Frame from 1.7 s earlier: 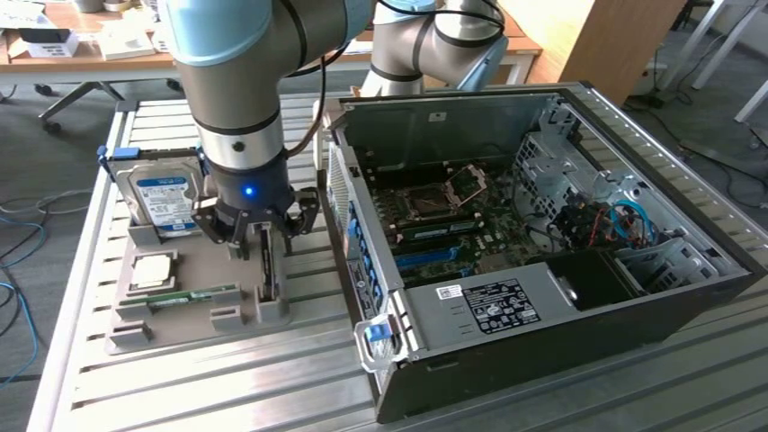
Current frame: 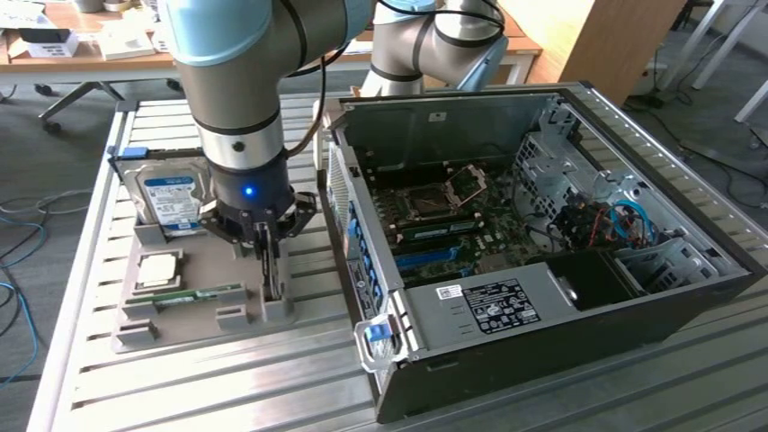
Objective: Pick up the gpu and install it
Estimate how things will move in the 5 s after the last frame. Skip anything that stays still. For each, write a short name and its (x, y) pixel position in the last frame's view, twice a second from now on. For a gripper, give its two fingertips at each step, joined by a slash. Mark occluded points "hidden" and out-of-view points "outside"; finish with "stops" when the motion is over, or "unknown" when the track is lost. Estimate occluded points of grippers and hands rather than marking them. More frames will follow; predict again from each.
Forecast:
graphics card: (270, 259) (270, 259) (270, 259) (270, 259) (270, 258) (269, 255) (268, 250) (266, 240) (263, 226) (261, 211) (259, 196)
gripper: (276, 255)/(263, 256) (276, 255)/(263, 256) (276, 255)/(263, 256) (276, 255)/(263, 256) (276, 254)/(263, 256) (275, 249)/(262, 251) (274, 242)/(261, 244) (273, 231)/(259, 233) (271, 219)/(256, 221) (269, 206)/(254, 208) (266, 192)/(251, 193)

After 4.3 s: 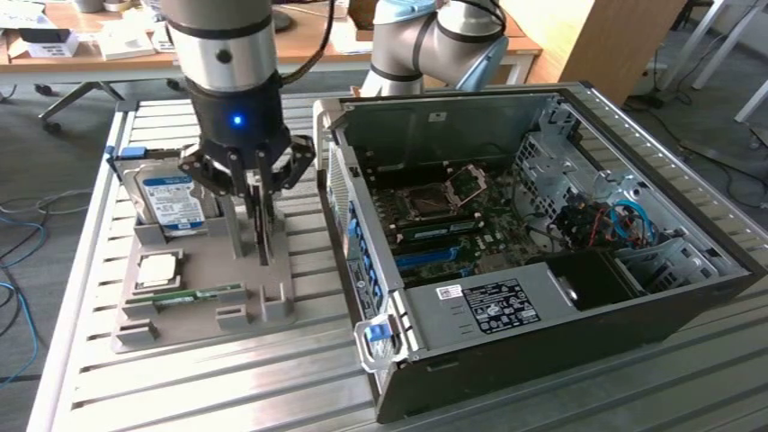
graphics card: (262, 217) (260, 202) (257, 188) (255, 180) (255, 176) (254, 175) (254, 174) (254, 169) (251, 160) (250, 154) (250, 151)
gripper: (269, 211)/(255, 213) (267, 197)/(252, 199) (265, 183)/(249, 184) (264, 174)/(247, 175) (264, 174)/(247, 175) (264, 173)/(247, 175) (264, 173)/(247, 174) (262, 166)/(246, 167) (261, 157)/(244, 159) (260, 150)/(243, 152) (260, 150)/(243, 151)

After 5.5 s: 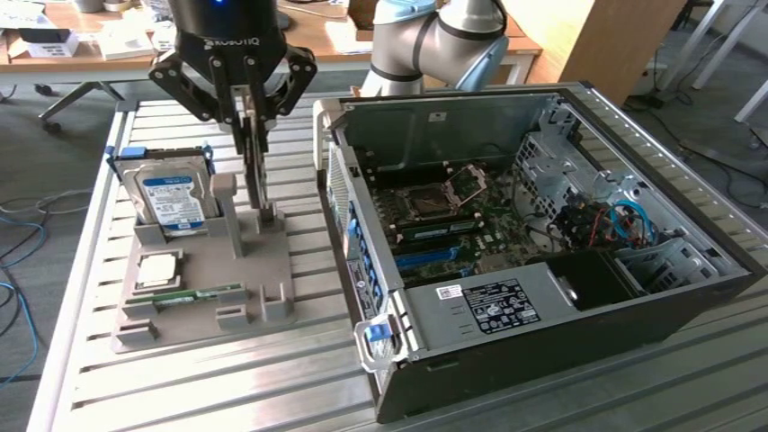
graphics card: (252, 150) (264, 148) (277, 146) (289, 144) (302, 143) (316, 141) (330, 140) (346, 140) (362, 139) (378, 138) (389, 138)
gripper: (263, 149)/(246, 151) (275, 148)/(258, 150) (286, 147)/(269, 148) (298, 145)/(282, 146) (311, 142)/(295, 144) (324, 140)/(308, 141) (337, 138)/(322, 139) (352, 136)/(336, 138) (367, 135)/(352, 136) (385, 133)/(370, 134) (394, 132)/(379, 133)

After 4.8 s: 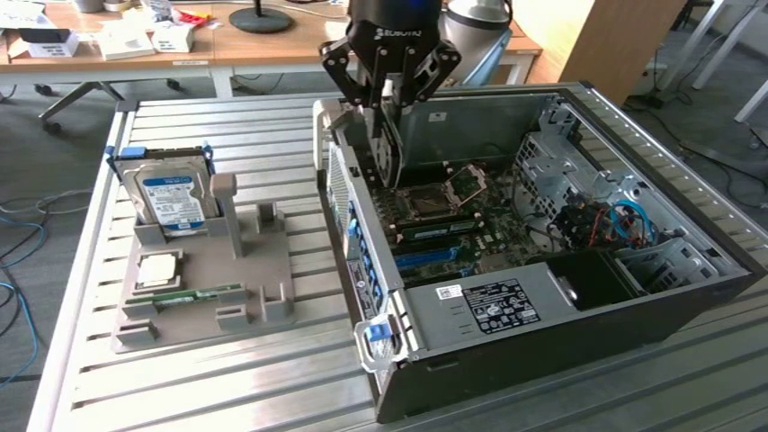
graphics card: (388, 138) (391, 137) (394, 137) (404, 135) (418, 133) (432, 131) (444, 129) (456, 127) (465, 126) (468, 125) (471, 124)
gripper: (391, 132)/(376, 134) (394, 132)/(379, 133) (397, 132)/(383, 133) (408, 131)/(393, 132) (421, 130)/(407, 131) (435, 128)/(421, 129) (448, 127)/(435, 128) (461, 126)/(448, 126) (472, 125)/(459, 125) stops

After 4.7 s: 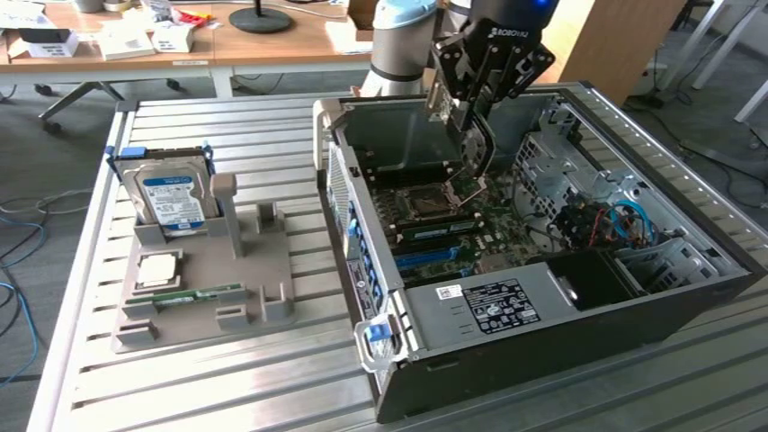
graphics card: (469, 125) (472, 124) (475, 124) (479, 123) (482, 123) (487, 122) (492, 121) (495, 121) (498, 120) (504, 117) (513, 115)
gripper: (474, 125)/(462, 125) (474, 125)/(462, 125) (475, 125)/(462, 125) (481, 124)/(469, 125) (490, 123)/(477, 124) (497, 122)/(485, 123) (500, 122)/(489, 123) (502, 122)/(491, 123) (506, 122)/(494, 123) (513, 121)/(502, 122) (522, 120)/(511, 121)

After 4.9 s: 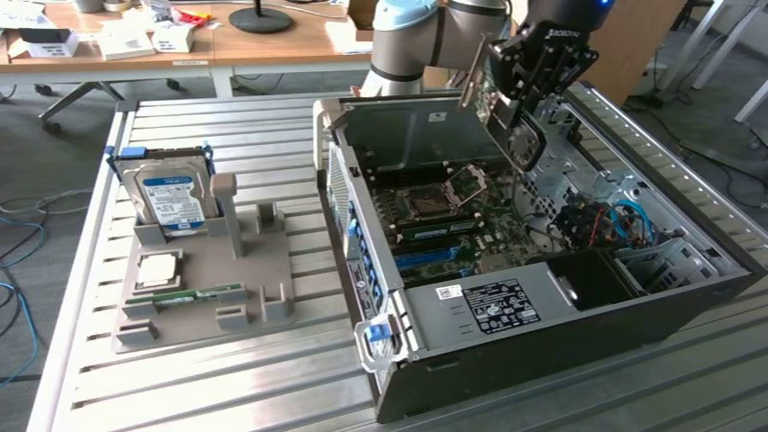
graphics card: (511, 115) (519, 114) (527, 114) (535, 113) (543, 112) (550, 111) stops
gripper: (520, 120)/(509, 122) (528, 120)/(517, 121) (537, 119)/(526, 120) (545, 118)/(535, 119) (553, 117)/(543, 118) (559, 117)/(549, 118) stops

